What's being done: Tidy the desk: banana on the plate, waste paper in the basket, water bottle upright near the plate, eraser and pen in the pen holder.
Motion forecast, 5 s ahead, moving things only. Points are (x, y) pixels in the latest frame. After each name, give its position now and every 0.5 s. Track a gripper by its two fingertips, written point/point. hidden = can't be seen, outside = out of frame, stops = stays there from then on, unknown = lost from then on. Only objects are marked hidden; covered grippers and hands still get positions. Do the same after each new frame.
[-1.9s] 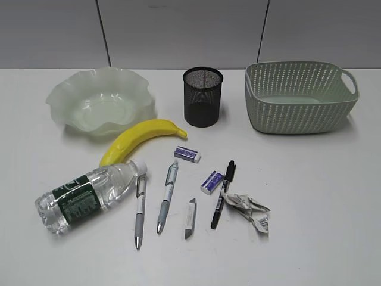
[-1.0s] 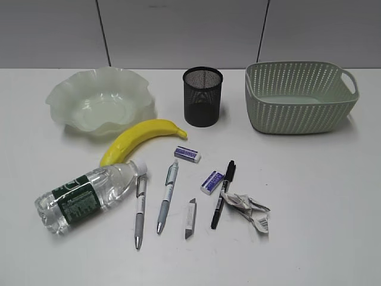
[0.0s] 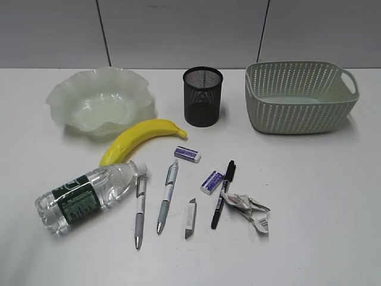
yellow banana: (139, 136) (139, 136) (139, 136) (139, 136) (139, 136) (139, 136) (140, 137) (140, 139) (120, 107) (99, 74) (96, 87)
water bottle with green label: (89, 195) (89, 195) (89, 195) (89, 196) (89, 196) (89, 196) (92, 205) (102, 226) (104, 232) (107, 237) (107, 238)
grey and white pen: (141, 209) (141, 209) (141, 209) (141, 209) (141, 209) (141, 209) (143, 209) (150, 208) stops
robot's left gripper: outside (15, 69)/(35, 69) (96, 74)/(118, 77) (156, 91)/(168, 104) (163, 103)/(169, 118) (165, 114)/(170, 128) (167, 121)/(171, 132) (170, 118)/(173, 129) (166, 83)/(169, 95) (137, 37)/(142, 50) (111, 57)/(120, 66)

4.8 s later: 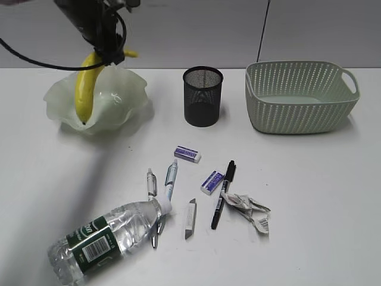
yellow banana: (93, 78) (102, 107) (106, 102) stops
crumpled waste paper: (249, 210) (249, 210) (249, 210) (249, 210) (249, 210) (249, 210) (249, 210) (249, 210) (249, 210) (256, 211) (265, 214)
robot's left gripper: (113, 47)/(120, 58) (109, 51)/(124, 66) (76, 7)/(98, 21) outside outside outside stops
robot's right gripper: outside outside outside outside outside outside outside (380, 171)/outside (278, 177)/(296, 159) (246, 205)/(263, 188) (250, 210)/(256, 205)

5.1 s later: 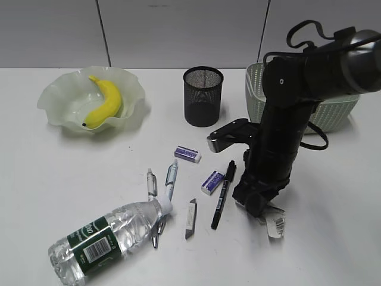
crumpled waste paper: (266, 214) (289, 132) (305, 66) (282, 89) (278, 94) stops
robot's left gripper: outside outside outside outside outside outside outside outside/(6, 123) (96, 175)/(117, 198) (125, 192)/(143, 226) (128, 208)/(140, 232)
robot's right gripper: (252, 212)/(257, 207) (282, 88)/(290, 83) (291, 58)/(309, 49) (314, 73)/(342, 63) outside outside outside stops

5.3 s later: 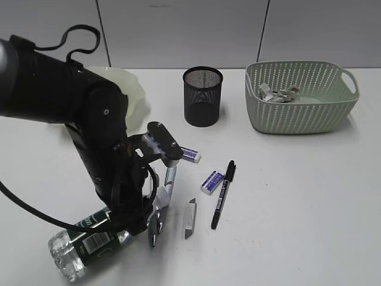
water bottle with green label: (106, 232) (103, 164) (73, 141) (80, 141) (80, 141) (77, 144) stops
robot's left gripper: (126, 205)/(138, 229) (108, 135)/(126, 155) (54, 117)/(80, 127) (66, 122)/(91, 130) (63, 120)/(93, 129) (31, 59)/(69, 69) outside outside stops
robot's right gripper: outside outside outside outside outside outside outside outside outside (356, 140)/(375, 135) (243, 177)/(264, 177)

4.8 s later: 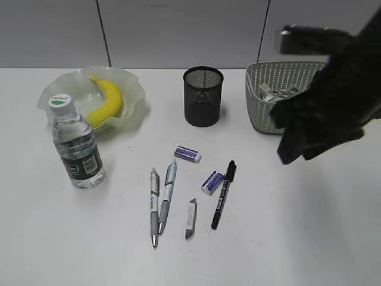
black marker pen: (223, 194) (223, 194) (228, 196) (236, 190) (205, 45) (188, 40) (205, 51) (206, 84) (209, 91) stops
purple and white eraser: (212, 182) (212, 182) (212, 182) (204, 182) stops
robot's right gripper: (287, 155)/(307, 153) (221, 182)/(239, 182) (216, 205)/(234, 205) (237, 201)/(242, 200) (206, 66)/(210, 66) (192, 55)/(196, 54) (204, 65)/(208, 64) (199, 58)/(222, 54) (270, 67)/(297, 56) (372, 144)/outside outside

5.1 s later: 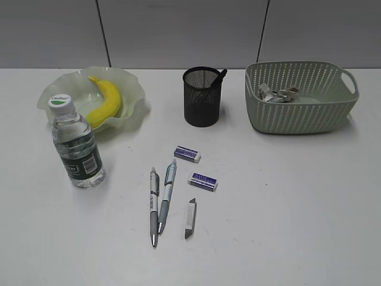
grey and white pen: (154, 207) (154, 207) (154, 207) (154, 207) (154, 207) (154, 207) (154, 207) (151, 208) (142, 211) (137, 208) (156, 177)
robot's left gripper: outside outside (39, 181)/(64, 176) (126, 195)/(150, 192) (141, 195)/(165, 192) (131, 194)/(155, 193) (136, 196)/(160, 194) (131, 199)/(154, 198) (122, 203)/(146, 202) (126, 202)/(138, 202) (158, 152)/(163, 152)

